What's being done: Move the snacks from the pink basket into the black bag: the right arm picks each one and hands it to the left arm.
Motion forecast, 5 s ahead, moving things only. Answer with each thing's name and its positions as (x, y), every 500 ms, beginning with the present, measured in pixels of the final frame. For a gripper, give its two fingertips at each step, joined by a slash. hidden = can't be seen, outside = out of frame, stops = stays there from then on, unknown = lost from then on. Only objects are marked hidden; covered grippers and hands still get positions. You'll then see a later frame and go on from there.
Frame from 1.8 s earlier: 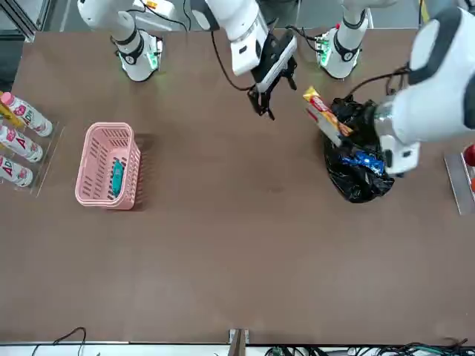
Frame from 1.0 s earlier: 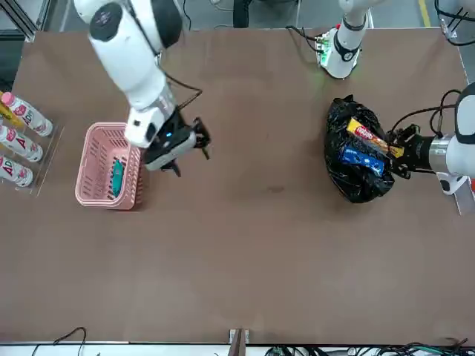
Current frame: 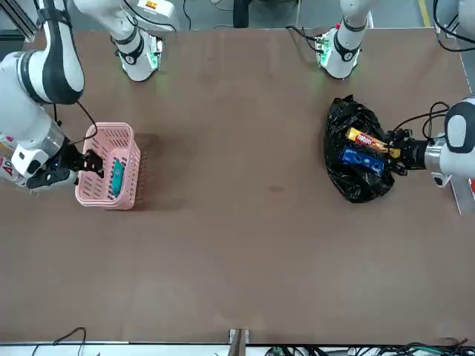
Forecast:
left gripper: (102, 177)/(102, 161) (111, 177)/(109, 160) (106, 169)/(107, 156) (105, 168)/(115, 162) (95, 173)/(117, 165) (100, 175)/(119, 168) (105, 177)/(122, 170) (109, 177)/(124, 170) stops
right gripper: (387, 153)/(388, 145) (382, 159)/(384, 152) (384, 162)/(386, 154) (380, 161)/(383, 154) (377, 168)/(383, 147) (382, 173)/(388, 147) (386, 162)/(389, 141) (389, 141)/(389, 131) (393, 141)/(391, 132) (384, 142)/(384, 134) (379, 144)/(379, 135)

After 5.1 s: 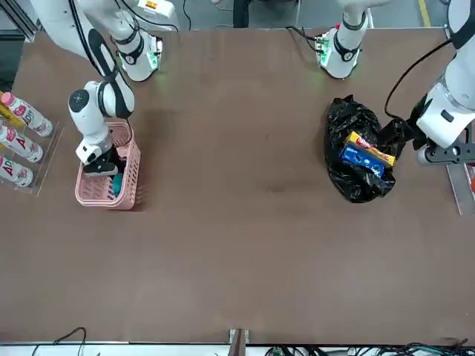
teal snack packet: (117, 177) (117, 177) (117, 179) (116, 181) (115, 182) (101, 184) (101, 183) (112, 181) (153, 169) (196, 148) (229, 140)
left gripper: (113, 179)/(122, 173) (114, 178)/(121, 175) (114, 179)/(121, 177) (113, 180)/(120, 178) (112, 182)/(120, 179) (99, 182)/(106, 179) (98, 180)/(105, 177) (108, 178)/(116, 174) (146, 166)/(154, 160) (188, 147)/(197, 139) (222, 138)/(232, 130)
right gripper: (379, 144)/(378, 136) (383, 144)/(383, 136) (384, 145)/(383, 136) (384, 145)/(383, 136) (383, 145)/(382, 136) (383, 145)/(383, 137) (380, 147)/(379, 139) (381, 150)/(380, 142) (370, 163)/(368, 155) (350, 177)/(347, 170) (324, 179)/(319, 173)

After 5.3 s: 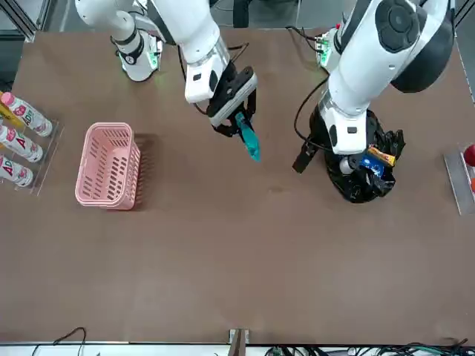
teal snack packet: (248, 136) (257, 126) (266, 116) (274, 108) (275, 106) (277, 107) (295, 117) (334, 145) (347, 142) (359, 139) (369, 137)
left gripper: (242, 136)/(252, 128) (251, 127)/(261, 119) (261, 118)/(270, 110) (268, 111)/(278, 102) (268, 113)/(280, 102) (265, 120)/(284, 100) (255, 126)/(283, 104) (227, 149)/(254, 128) (188, 154)/(206, 135) (149, 160)/(157, 141) (110, 162)/(110, 144)
right gripper: (300, 173)/(294, 167) (292, 156)/(290, 148) (284, 140)/(285, 128) (278, 125)/(282, 112) (275, 119)/(282, 111) (278, 120)/(284, 112) (297, 131)/(304, 124) (338, 157)/(345, 149) (352, 154)/(357, 146) (365, 151)/(369, 142) (376, 149)/(380, 139)

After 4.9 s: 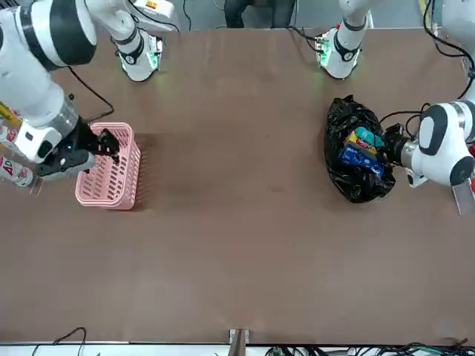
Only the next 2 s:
left gripper: (117, 164)/(118, 146) (81, 153)/(79, 138) (62, 133)/(58, 115) (56, 125)/(51, 106) (61, 129)/(57, 110)
right gripper: (376, 148)/(379, 139) (379, 150)/(383, 137) (390, 163)/(388, 137) (406, 164)/(401, 147) (420, 143)/(417, 133)

